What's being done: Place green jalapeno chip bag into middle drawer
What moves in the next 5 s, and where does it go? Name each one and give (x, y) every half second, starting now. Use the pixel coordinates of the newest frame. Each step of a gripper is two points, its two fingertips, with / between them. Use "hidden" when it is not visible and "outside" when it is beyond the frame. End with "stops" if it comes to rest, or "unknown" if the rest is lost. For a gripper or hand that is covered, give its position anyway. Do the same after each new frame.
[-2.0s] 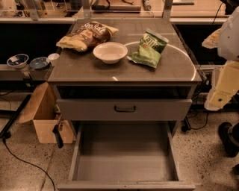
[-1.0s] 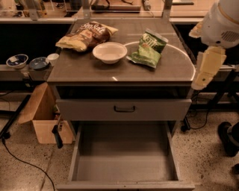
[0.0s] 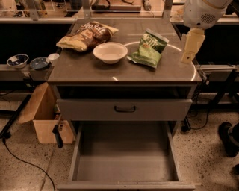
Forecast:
robot gripper: (183, 65)/(171, 20) (174, 57)/(161, 14) (172, 57)/(160, 14) (172, 58)/(162, 17) (172, 59)/(164, 21) (169, 60)/(161, 24) (165, 63)/(157, 28) (160, 66)/(152, 32) (158, 68)/(150, 34) (157, 69)/(151, 37) (155, 70)/(151, 41)

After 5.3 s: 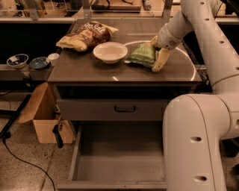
green jalapeno chip bag: (146, 54) (145, 55) (145, 56) (144, 54) (143, 50) (144, 47) (145, 45) (150, 46) (155, 49) (155, 54) (156, 60)
robot gripper: (155, 70)/(151, 44) (153, 69)/(150, 46) (153, 69)/(150, 47) (152, 66)/(149, 47) (151, 57)/(148, 43) (152, 53)/(148, 39) (154, 50)/(149, 35) (160, 50)/(154, 35) (166, 52)/(158, 36) (166, 57)/(158, 42) (167, 62)/(158, 47)

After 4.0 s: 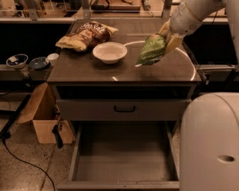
green jalapeno chip bag: (155, 49) (155, 54) (156, 60) (156, 65) (160, 72) (160, 82) (159, 94) (157, 102) (156, 110) (156, 112) (156, 115)
robot gripper: (166, 52)/(158, 36) (166, 57)/(158, 42) (167, 62)/(158, 47) (167, 68)/(159, 52) (172, 75)/(163, 58) (172, 86)/(164, 68) (172, 98)/(166, 80) (169, 108)/(165, 91) (167, 116)/(164, 100) (167, 119)/(164, 103) (166, 121)/(164, 106)

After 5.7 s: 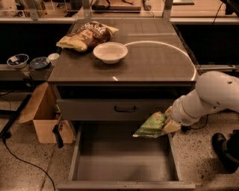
green jalapeno chip bag: (154, 125) (152, 132) (150, 138) (149, 145) (150, 149) (147, 149) (143, 151) (141, 153) (139, 157) stops
robot gripper: (164, 131)/(161, 117) (161, 138)/(159, 125) (159, 144)/(157, 131) (158, 150)/(156, 139) (158, 154)/(156, 143) (154, 154)/(152, 143) (149, 156)/(148, 145) (147, 158)/(146, 147) (145, 160)/(143, 150) stops

